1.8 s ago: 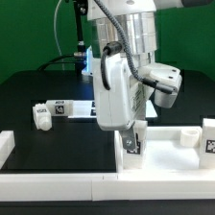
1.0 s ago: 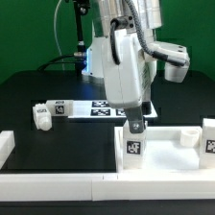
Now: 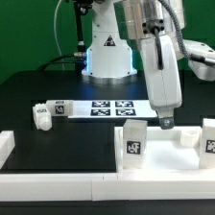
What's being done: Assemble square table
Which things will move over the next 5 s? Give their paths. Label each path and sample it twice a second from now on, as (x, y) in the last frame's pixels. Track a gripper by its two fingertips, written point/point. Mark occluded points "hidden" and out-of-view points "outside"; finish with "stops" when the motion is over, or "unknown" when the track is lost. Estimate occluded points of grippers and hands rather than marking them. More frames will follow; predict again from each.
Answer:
white square tabletop: (167, 155) (167, 155) (167, 155) (167, 155) (167, 155) (167, 155) (163, 153) (154, 149) (153, 146) (153, 144) (144, 142)
white table leg: (134, 145) (134, 145) (134, 145) (134, 145) (134, 145) (134, 145) (129, 145) (116, 143) (123, 143) (136, 143) (157, 141)
white table leg: (210, 144) (210, 144) (210, 144) (210, 144) (210, 144) (210, 144) (206, 144) (194, 143) (194, 137) (198, 131) (192, 122)
gripper: (162, 109)/(166, 125) (167, 106)/(172, 120) (167, 107)/(172, 122) (159, 129)/(164, 147) (158, 133)/(161, 148) (159, 136)/(160, 138) (159, 133)/(159, 136) (144, 129)/(144, 131) (143, 128)/(144, 130) (130, 124)/(132, 126) (114, 124)/(117, 125)

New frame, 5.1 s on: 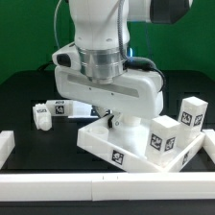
white square tabletop: (141, 142) (149, 141) (160, 144) (150, 144) (134, 143) (148, 145) (146, 145) (158, 148) (166, 150) stops
white table leg: (162, 141) (187, 130) (199, 128) (191, 123) (178, 116) (182, 116) (181, 117) hidden hidden hidden hidden
white table leg: (191, 120) (177, 108) (169, 109) hidden hidden (123, 113) (121, 113) (125, 115) (128, 116) stops
gripper: (109, 124)/(112, 125) (103, 128)/(106, 128) (110, 143)/(113, 142) (104, 144)/(106, 144) (114, 154)/(115, 153) (138, 161)/(139, 160) (140, 163)/(140, 161) (171, 162)/(170, 161) (165, 166)/(165, 164) (165, 165)/(161, 150) (154, 149)/(158, 136)

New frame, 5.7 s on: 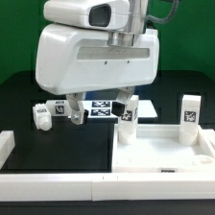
white table leg: (42, 117) (42, 117) (42, 117) (42, 117) (41, 117) (40, 117) (38, 117) (38, 116) (50, 115) (65, 113) (57, 114)
gripper: (83, 122)/(114, 115) (50, 112)/(78, 103) (44, 112)/(72, 102) (30, 113)/(59, 105) (19, 121)/(48, 113) (23, 126)/(52, 118) (23, 126)/(52, 118) (31, 124)/(45, 120) (56, 120)/(69, 116) (60, 120)/(74, 118) (56, 120)/(65, 115)

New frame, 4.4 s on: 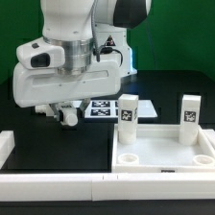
white table leg: (67, 113) (58, 114) (56, 117) (57, 123) (51, 126) (56, 126) (57, 128) stops
gripper: (61, 120)/(75, 118) (56, 120)/(66, 115) (60, 123)/(65, 116) (68, 124)/(67, 117) (67, 124)/(59, 119) (65, 124)/(53, 119) (67, 124)/(55, 120) (67, 116)/(42, 108) (58, 112)/(43, 98) (58, 112)/(43, 98) (56, 112)/(47, 98)

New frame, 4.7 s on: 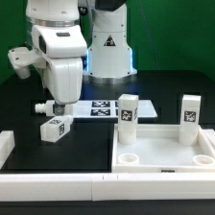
white table leg: (56, 128) (56, 128) (56, 128) (56, 128) (56, 128) (56, 128) (56, 128) (56, 128) (56, 128) (58, 127) (62, 124)
gripper: (58, 112)/(43, 98) (52, 112)/(52, 97) (54, 115)/(59, 100) (50, 113)/(78, 102) (41, 114)/(76, 108) (42, 113)/(76, 113) (44, 107)/(76, 110) (38, 115)/(69, 116) (34, 126)/(64, 126) (45, 129)/(75, 131) (54, 129)/(67, 130)

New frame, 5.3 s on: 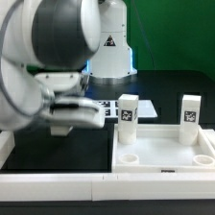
white table leg: (64, 123) (79, 106) (99, 94) (140, 101) (171, 106) (188, 107) (191, 112) (202, 116) (207, 121) (208, 127) (209, 132)
gripper: (55, 124)/(69, 124) (48, 116)/(63, 116) (82, 92)/(101, 90) (87, 100)/(107, 99) (162, 98)/(182, 96) (170, 101)/(191, 99) (181, 106)/(201, 104) (197, 109)/outside (194, 113)/(213, 110) (194, 124)/(213, 121) (200, 127)/outside

